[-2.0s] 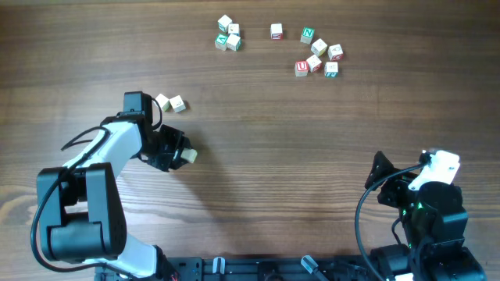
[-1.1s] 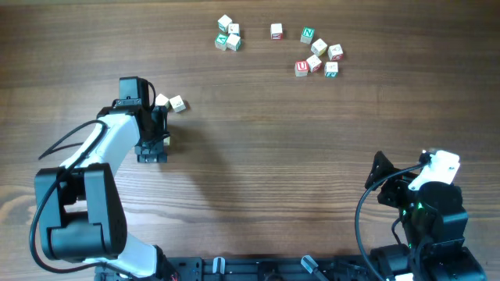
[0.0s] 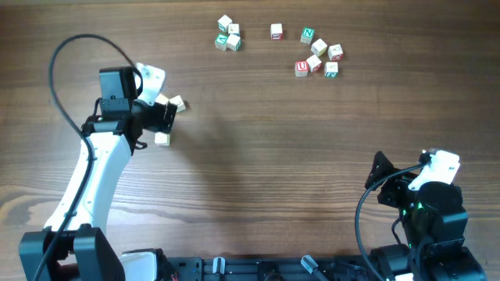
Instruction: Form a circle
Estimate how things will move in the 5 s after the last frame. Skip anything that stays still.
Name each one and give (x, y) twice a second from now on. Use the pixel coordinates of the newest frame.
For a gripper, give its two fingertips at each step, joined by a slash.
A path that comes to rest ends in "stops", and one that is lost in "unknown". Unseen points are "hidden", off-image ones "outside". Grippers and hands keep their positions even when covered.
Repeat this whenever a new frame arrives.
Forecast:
white letter block: (162, 139) hidden hidden (162, 139) (160, 140) (156, 142) (153, 142) hidden hidden hidden hidden
robot's left gripper: (132, 96)/(169, 109) (108, 79)/(141, 103) (150, 137)/(186, 138) (139, 148)/(173, 138) (146, 144)/(163, 133) (139, 149)/(151, 131) (123, 136)/(153, 115) (127, 123)/(163, 122) (152, 144)/(163, 146) (160, 130)/(166, 131) (160, 128)/(180, 130)

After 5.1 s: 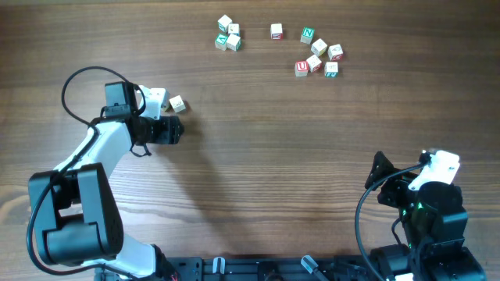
white letter block: hidden (175, 127) (175, 126) (176, 128) (168, 131) hidden (167, 125) (173, 135) (173, 135) (172, 135) (164, 137)
robot's left gripper: (160, 128)/(181, 130) (156, 115)/(179, 124) (167, 126)/(176, 130) (168, 129)/(176, 132) (161, 133)/(170, 134) (156, 125)/(165, 125) (159, 126)/(170, 127) (154, 124)/(173, 125) (169, 119)/(172, 119) (186, 122)/(186, 122) (174, 126)/(174, 126)

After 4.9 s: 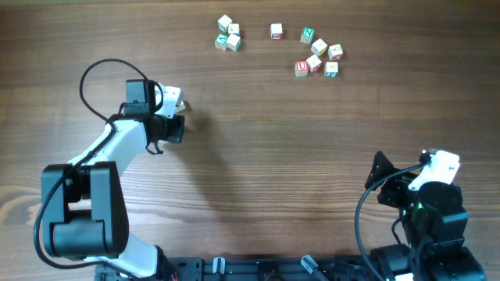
robot's left gripper: (177, 127)/(177, 127) (166, 119)/(166, 119) (138, 109)/(174, 124) (143, 126)/(169, 146) (159, 137)/(166, 142) (158, 128)/(165, 133) (150, 119)/(178, 139) (166, 121)/(190, 128) (152, 135)/(177, 139) (152, 128)/(174, 133) (156, 128)/(170, 131)

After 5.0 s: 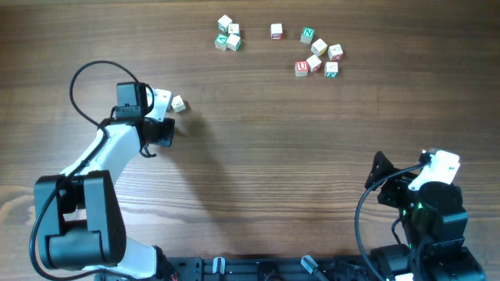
robot's left gripper: (156, 128)/(170, 131) (157, 121)/(167, 123) (157, 117)/(167, 119) (158, 115)/(170, 118) (156, 116)/(175, 121) (153, 112)/(172, 116) (158, 113)/(178, 117) (182, 106)/(199, 111) (197, 102)/(211, 105) (191, 101)/(202, 101) (201, 98)/(203, 98)

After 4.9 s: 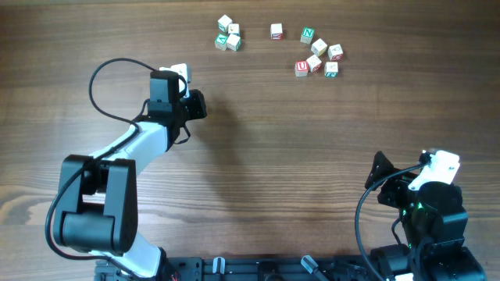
robot's left gripper: (197, 99)/(202, 98) (214, 92)/(214, 92) (199, 99)/(199, 99) (195, 101)/(195, 101) (191, 105)/(191, 105) stops

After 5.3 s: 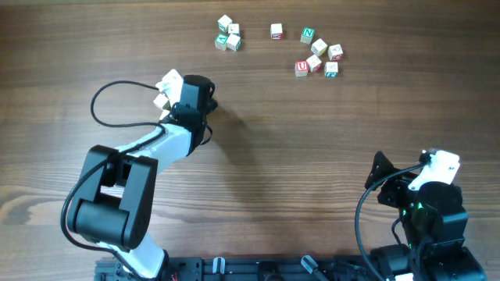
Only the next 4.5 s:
robot's left gripper: (196, 97)/(196, 97) (207, 111)/(207, 111) (195, 121)/(195, 120) (188, 128)/(188, 128) (178, 123)/(178, 123) (179, 120)/(179, 120) (179, 119)/(180, 119) (180, 117)/(180, 117) (178, 117)/(178, 117) (187, 117)/(187, 117)

